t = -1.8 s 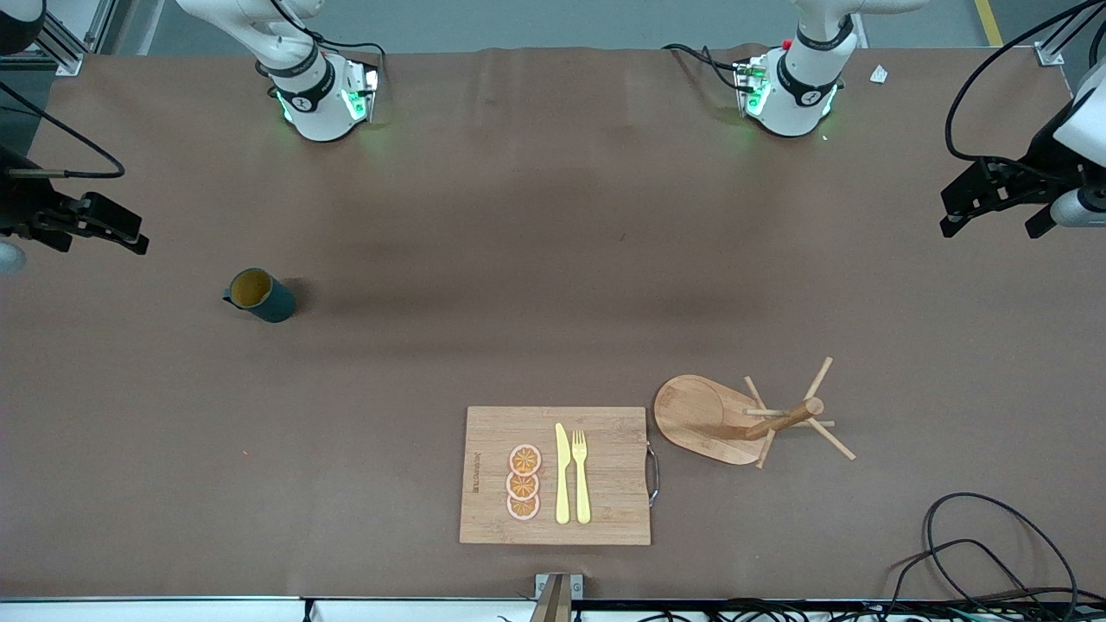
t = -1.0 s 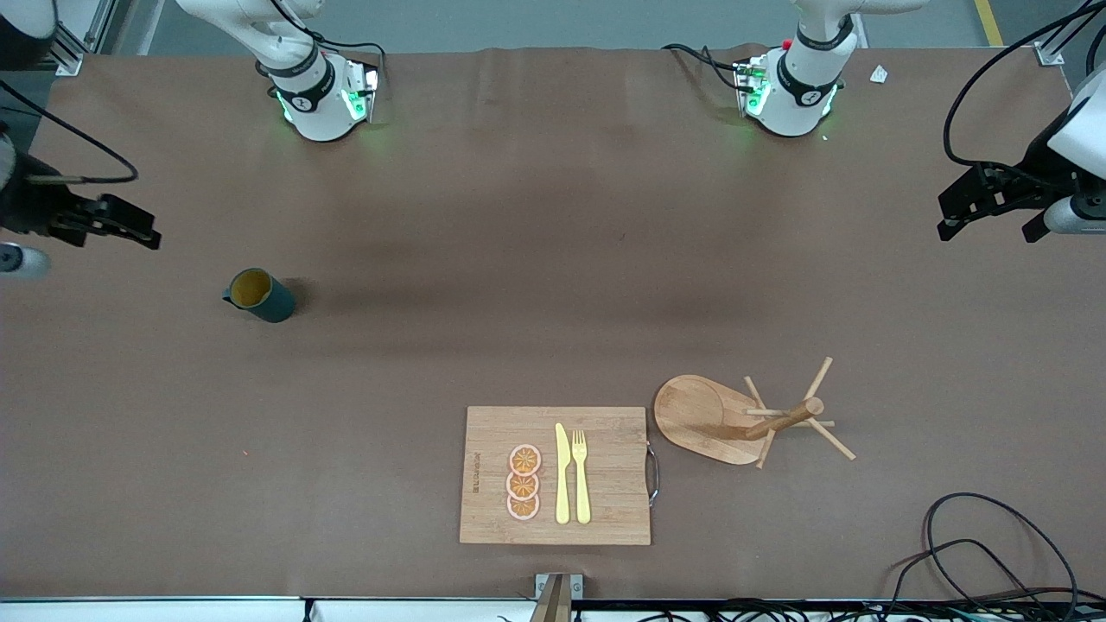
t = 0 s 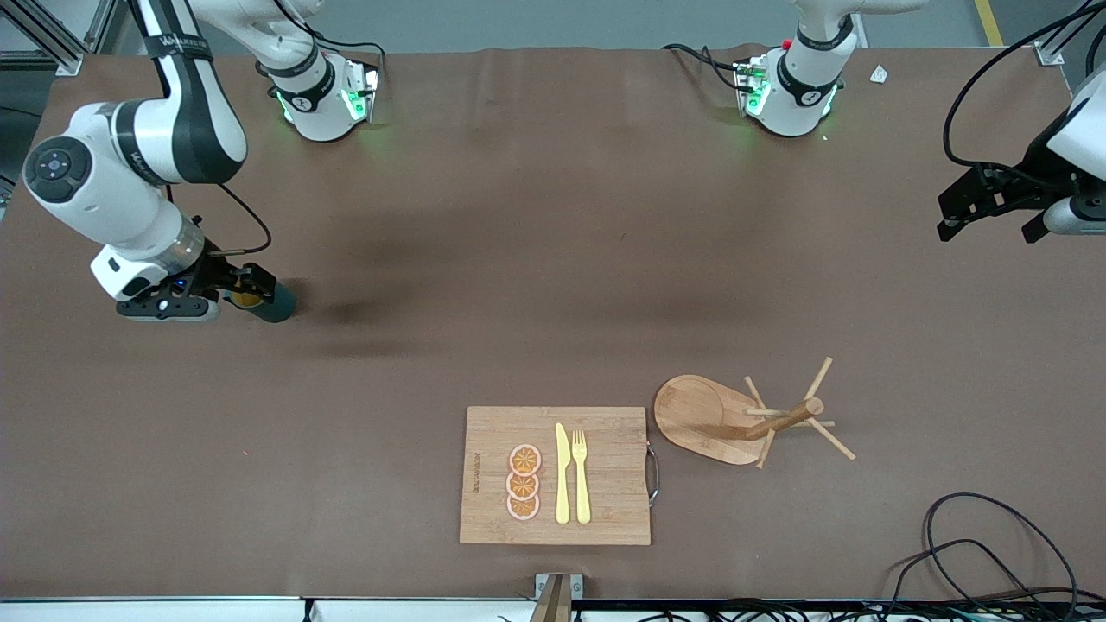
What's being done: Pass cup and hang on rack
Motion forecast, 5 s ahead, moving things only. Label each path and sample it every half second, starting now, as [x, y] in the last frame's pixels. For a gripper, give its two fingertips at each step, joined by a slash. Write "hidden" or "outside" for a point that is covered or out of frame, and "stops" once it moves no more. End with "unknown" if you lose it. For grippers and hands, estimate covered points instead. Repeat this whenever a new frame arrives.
dark teal mug: [261, 295] [261, 295] [261, 295] [261, 295] [261, 295] [261, 295] [266, 293] [272, 289] [306, 283] [405, 269] [504, 256]
robot's right gripper: [215, 298]/[267, 298] [227, 299]/[276, 300] [238, 292]/[284, 293] [245, 288]/[290, 290] [247, 293]/[292, 296] [251, 297]/[286, 298] [241, 299]/[273, 299] [266, 292]/[276, 293] [306, 282]/[308, 282] [436, 248]/[437, 249] [542, 254]/[543, 255]

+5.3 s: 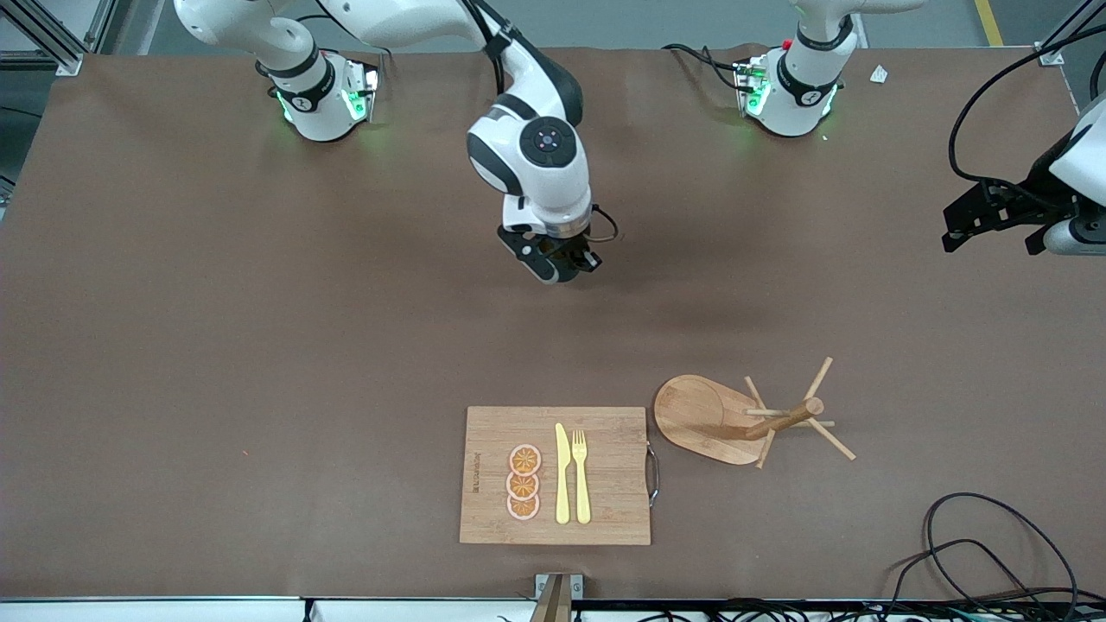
dark teal mug: [558, 249] [573, 255] [587, 262] stops
robot's left gripper: [948, 247]/[1025, 249] [968, 253]/[1044, 252] [962, 258]/[1037, 258] [939, 263]/[1007, 258] [887, 264]/[948, 247] [845, 258]/[905, 238] [767, 254]/[826, 229] [661, 256]/[714, 224] [587, 257]/[626, 221] [565, 256]/[597, 224] [562, 256]/[593, 227]
robot's right gripper: [573, 263]/[575, 264] [597, 270]/[599, 271] [601, 275]/[603, 277] [591, 262]/[609, 283] [594, 246]/[622, 279] [539, 217]/[576, 254] [369, 215]/[425, 241] [207, 251]/[275, 259] [101, 250]/[173, 253] [29, 253]/[102, 258] [12, 251]/[86, 257]

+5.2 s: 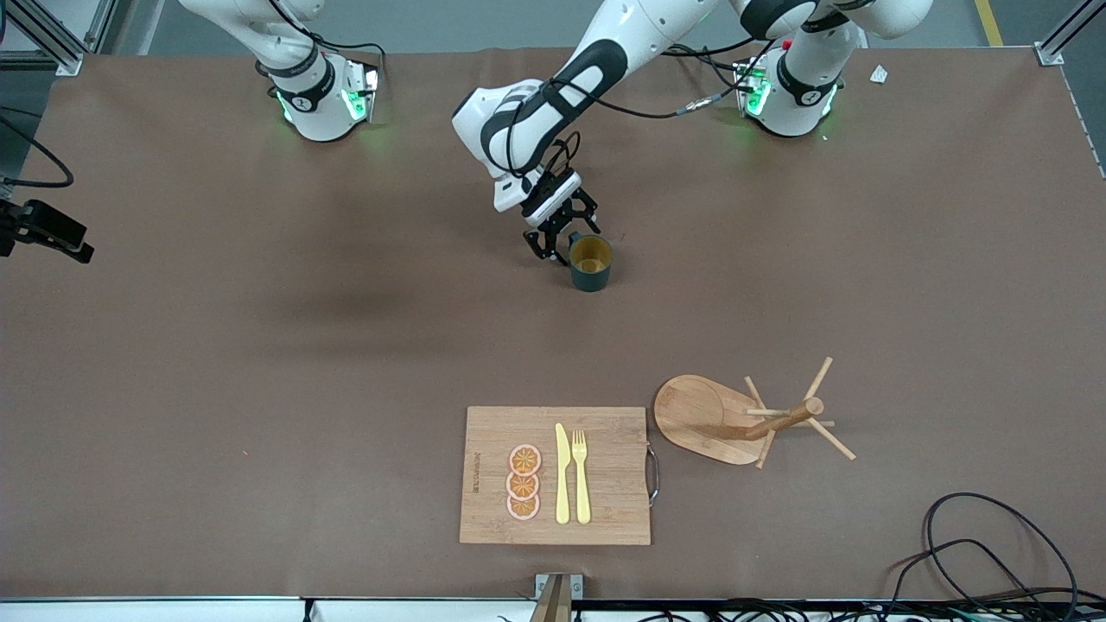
dark teal mug: [589, 263] [590, 264] [592, 265] [593, 267] [597, 291] [601, 314] [606, 332] [628, 352] [669, 380] [724, 393] [748, 399]
robot's left gripper: [566, 262]/[596, 232] [565, 264]/[592, 237] [575, 264]/[589, 250] [577, 263]/[584, 256] [571, 284]/[578, 276] [569, 299]/[575, 290] [572, 315]/[577, 304] [602, 338]/[606, 326] [653, 366]/[656, 354] [717, 374]/[719, 363] [742, 379]/[744, 368]

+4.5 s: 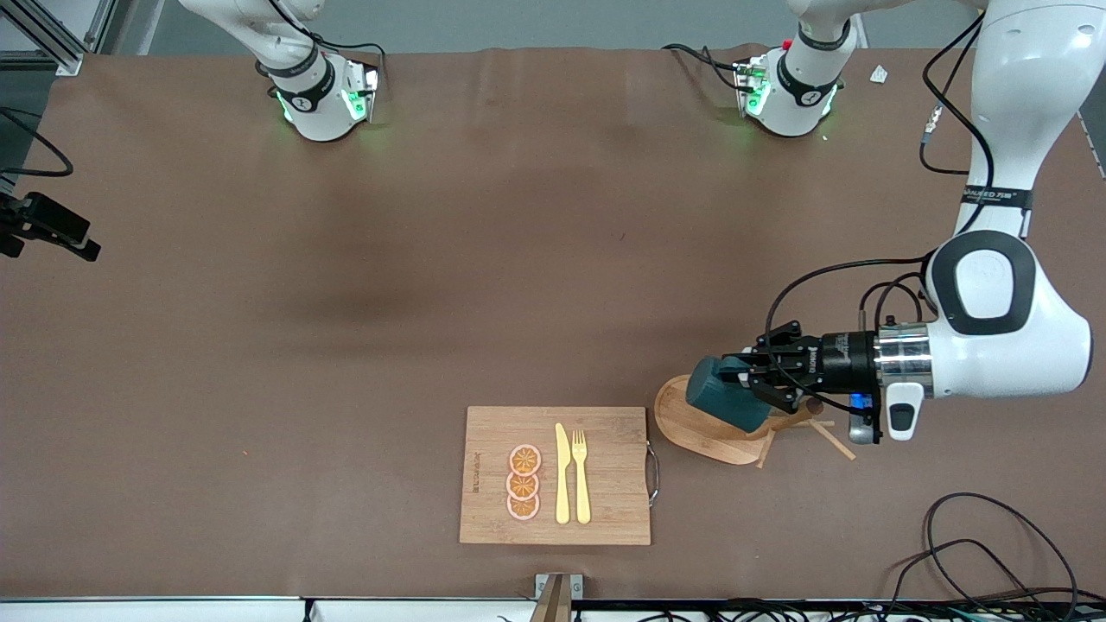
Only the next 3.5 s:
dark teal mug: [728, 394] [748, 399] [748, 403] stops
robot's left gripper: [719, 374]/[721, 363] [744, 379]/[745, 368] [751, 380]/[753, 369] [771, 399]/[773, 362] [826, 370]/[842, 331] [860, 313]/[914, 298] [903, 278]/[973, 277] [923, 257]/[999, 256]

